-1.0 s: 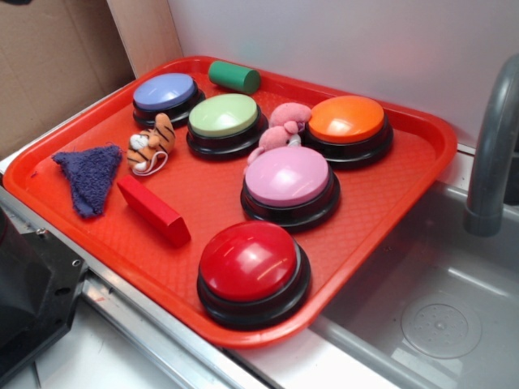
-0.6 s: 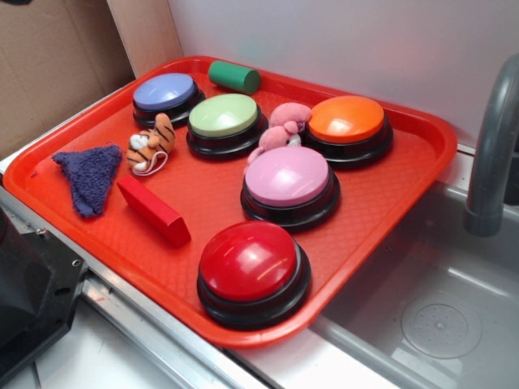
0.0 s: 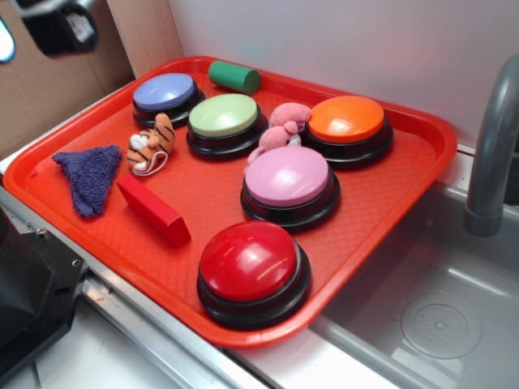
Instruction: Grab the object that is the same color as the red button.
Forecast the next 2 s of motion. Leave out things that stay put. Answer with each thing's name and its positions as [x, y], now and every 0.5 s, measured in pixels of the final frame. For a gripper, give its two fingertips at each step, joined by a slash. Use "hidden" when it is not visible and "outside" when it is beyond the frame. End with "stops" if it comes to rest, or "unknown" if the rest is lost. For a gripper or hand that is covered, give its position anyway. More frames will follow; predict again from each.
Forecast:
red rectangular block: [153, 211] [153, 211] [153, 211] [152, 204] [139, 175]
robot's right gripper: [17, 65]/[83, 54] [70, 153]/[141, 125] [114, 198]/[175, 169] [141, 217]/[185, 197] [136, 177]/[169, 168]

